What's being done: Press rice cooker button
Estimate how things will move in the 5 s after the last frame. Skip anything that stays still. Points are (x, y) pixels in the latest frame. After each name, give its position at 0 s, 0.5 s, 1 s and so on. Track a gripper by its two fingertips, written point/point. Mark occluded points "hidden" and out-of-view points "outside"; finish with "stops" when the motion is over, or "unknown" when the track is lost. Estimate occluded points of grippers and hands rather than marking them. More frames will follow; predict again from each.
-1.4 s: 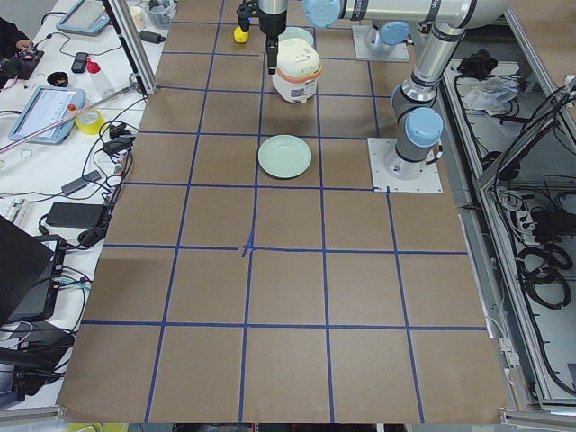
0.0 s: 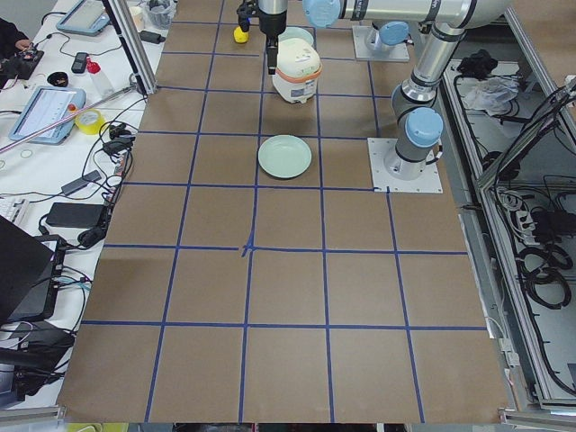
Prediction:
right gripper: (272, 25)/(272, 23) (272, 24)/(272, 23) (272, 24)/(272, 23) (274, 25)/(274, 24) (278, 27)/(278, 27) (282, 30)/(282, 29) (286, 33)/(286, 33) (286, 37)/(286, 36) (287, 40)/(287, 39) stops

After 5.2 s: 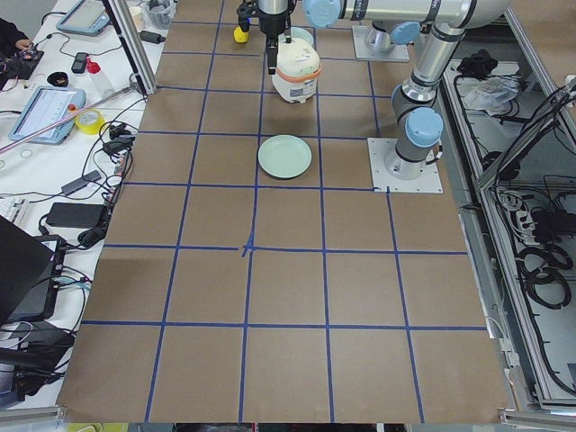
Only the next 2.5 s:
right gripper: (288, 43)/(288, 42) (284, 38)/(284, 37) (280, 34)/(280, 33) (276, 30)/(276, 29) (274, 27)/(274, 26) (272, 25)/(272, 24)

